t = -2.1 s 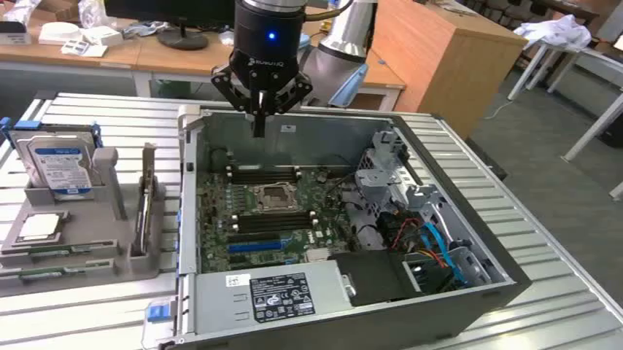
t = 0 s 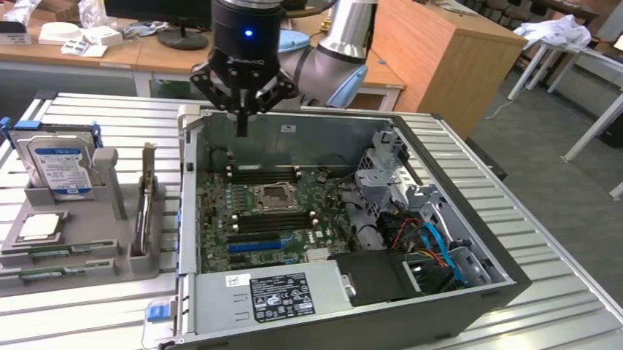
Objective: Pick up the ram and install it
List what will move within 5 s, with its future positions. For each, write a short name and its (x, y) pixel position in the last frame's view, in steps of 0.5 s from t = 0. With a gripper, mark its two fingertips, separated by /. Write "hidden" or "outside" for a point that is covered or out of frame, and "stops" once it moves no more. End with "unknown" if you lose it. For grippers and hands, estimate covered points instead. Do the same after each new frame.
black two-finger gripper: (238, 136)/(244, 136) (222, 136)/(228, 136) (205, 136)/(211, 136) (186, 135)/(193, 135) (167, 135)/(174, 135) (148, 135)/(155, 135) (128, 134)/(135, 134) (108, 134)/(115, 134) (87, 134)/(96, 134) (69, 134)/(83, 134) (51, 134)/(71, 134)

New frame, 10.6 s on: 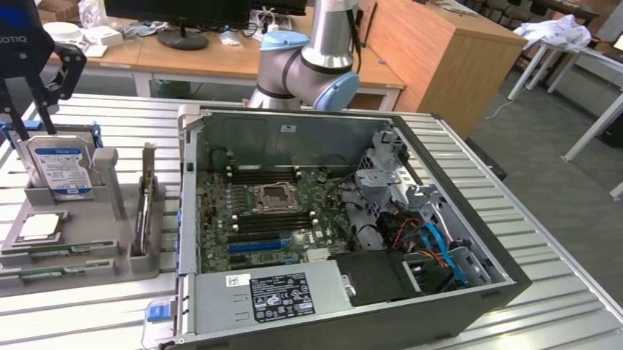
black two-finger gripper: (26, 139)/(53, 133) (27, 139)/(52, 133) (27, 140)/(52, 132) (28, 141)/(51, 132) (28, 141)/(50, 131) (28, 142)/(50, 131) (30, 146)/(49, 135) (31, 151)/(49, 140) (31, 157)/(49, 144) (33, 161)/(48, 148) (34, 165)/(48, 151)

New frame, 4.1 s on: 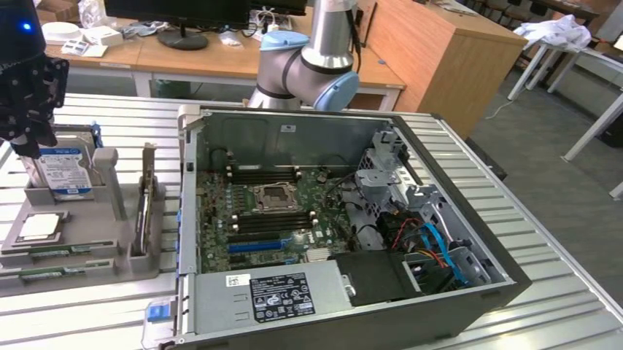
black two-finger gripper: (32, 157)/(49, 145) (33, 162)/(48, 148) (35, 166)/(48, 152) (37, 170)/(48, 157) (38, 174)/(47, 160) (40, 177)/(47, 164) (37, 188)/(43, 174) (34, 199)/(41, 184) (35, 207)/(43, 192) (37, 214)/(44, 199) (39, 221)/(45, 206)

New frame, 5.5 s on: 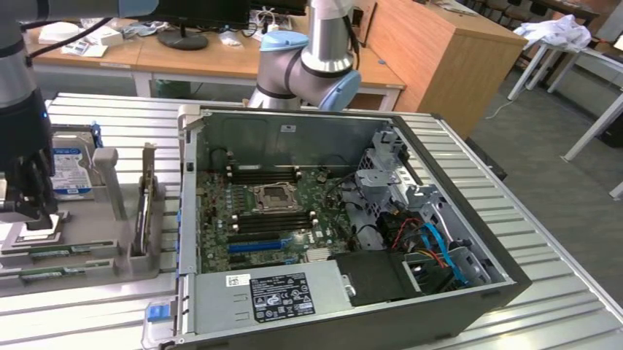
black two-finger gripper: (40, 228)/(47, 213) (41, 237)/(48, 221) (43, 244)/(49, 228) (44, 250)/(51, 233) (46, 255)/(52, 238) (47, 260)/(53, 243) (49, 265)/(55, 248) (52, 270)/(57, 253) (53, 273)/(59, 257) stops

